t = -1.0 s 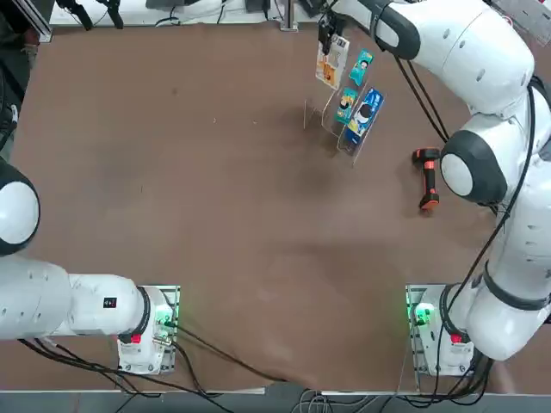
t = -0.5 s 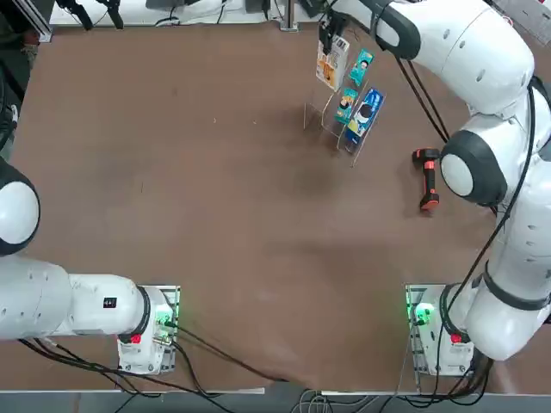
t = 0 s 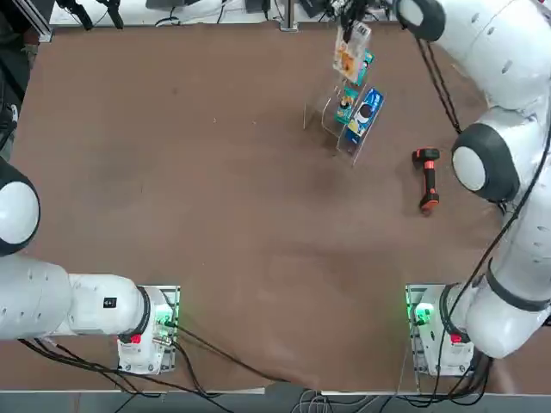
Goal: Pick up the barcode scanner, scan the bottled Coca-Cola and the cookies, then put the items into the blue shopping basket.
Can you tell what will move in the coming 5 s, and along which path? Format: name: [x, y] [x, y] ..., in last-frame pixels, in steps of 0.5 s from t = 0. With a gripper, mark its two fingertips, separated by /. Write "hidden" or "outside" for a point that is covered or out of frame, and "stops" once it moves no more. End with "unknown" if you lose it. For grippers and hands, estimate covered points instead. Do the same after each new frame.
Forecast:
white and orange cookie box: [351, 52] [432, 31] [505, 50] [548, 108] [549, 147] [549, 161] [548, 166] [542, 170] [532, 172] stops
right gripper: [346, 41]/[356, 35] [433, 14]/[442, 10] [514, 36]/[522, 31] outside outside outside outside outside outside outside outside

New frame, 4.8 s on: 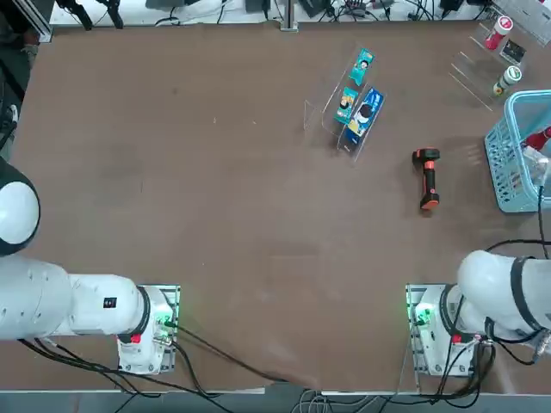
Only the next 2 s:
right gripper: outside [492, 48]/[512, 31] [483, 44]/[507, 30] [466, 36]/[495, 28] [457, 32]/[490, 28]

